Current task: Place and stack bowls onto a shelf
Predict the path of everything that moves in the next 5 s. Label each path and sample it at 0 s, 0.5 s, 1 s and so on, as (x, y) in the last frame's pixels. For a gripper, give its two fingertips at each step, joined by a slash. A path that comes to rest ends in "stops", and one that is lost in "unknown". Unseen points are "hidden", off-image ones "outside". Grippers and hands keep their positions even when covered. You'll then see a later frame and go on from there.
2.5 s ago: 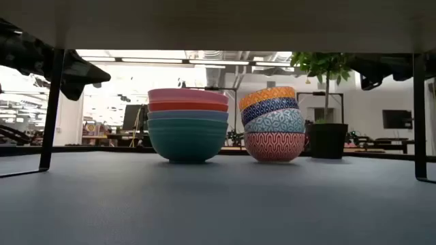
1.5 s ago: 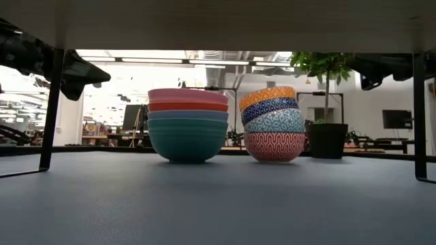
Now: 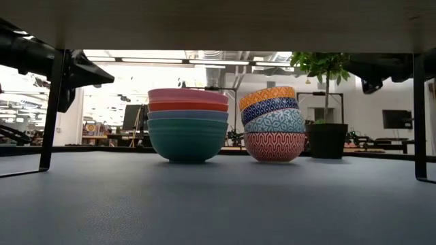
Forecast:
left gripper: (114, 80)/(112, 79) outside outside outside outside outside outside (162, 70)/(176, 55) (167, 69)/(181, 56) (173, 68)/(185, 57) (197, 76)/(210, 66)
right gripper: (340, 65)/(343, 65) outside outside outside outside outside (319, 65)/(308, 56) (308, 76)/(295, 67) outside outside outside

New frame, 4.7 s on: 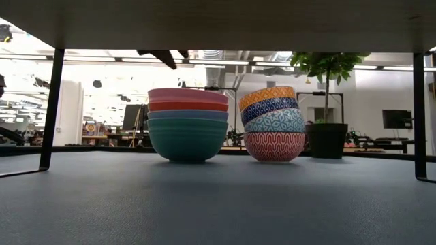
orange patterned bowl: (268, 104) (268, 104) (268, 104) (268, 104) (267, 104) (267, 105) (267, 105) (266, 105) (265, 105) (262, 109) (261, 92)
left gripper: (175, 68)/(187, 57) (211, 81)/(224, 71) (240, 94)/(253, 84) (240, 102)/(250, 95) (240, 108)/(246, 102) (242, 108)/(247, 104) (242, 110)/(248, 105) (241, 112)/(245, 108) (239, 115)/(243, 110) (239, 112)/(243, 108) (237, 94)/(242, 90)

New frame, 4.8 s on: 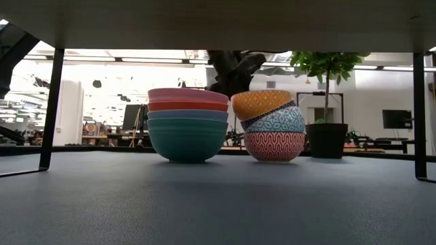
orange patterned bowl: (262, 107) (260, 70) hidden hidden hidden hidden hidden hidden hidden hidden hidden
left gripper: (238, 110)/(242, 106) (237, 69)/(241, 66) outside outside outside outside outside outside outside outside outside

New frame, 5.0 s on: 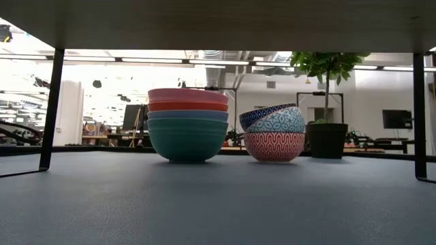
plain pink bowl: (188, 109) (188, 109) (188, 109) (188, 109) (188, 109) (188, 109) (188, 109) (187, 108) (186, 108) (184, 108) (191, 88)
left gripper: outside outside outside outside outside outside outside outside (154, 104)/(162, 101) (158, 102)/(163, 100) (163, 99)/(166, 97)

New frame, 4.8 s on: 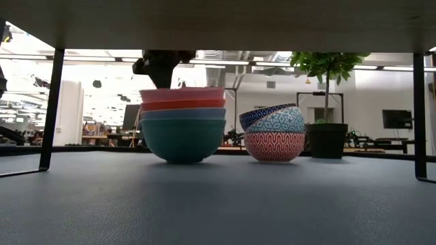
plain pink bowl: (182, 108) (204, 59) hidden hidden hidden hidden hidden hidden hidden hidden hidden

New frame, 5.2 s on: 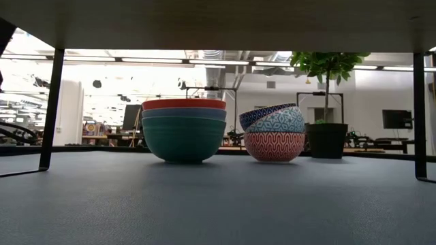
left gripper: outside outside outside outside outside outside outside (247, 95)/(256, 90) (249, 114)/(258, 109) (252, 121)/(261, 117) (251, 122)/(256, 120)

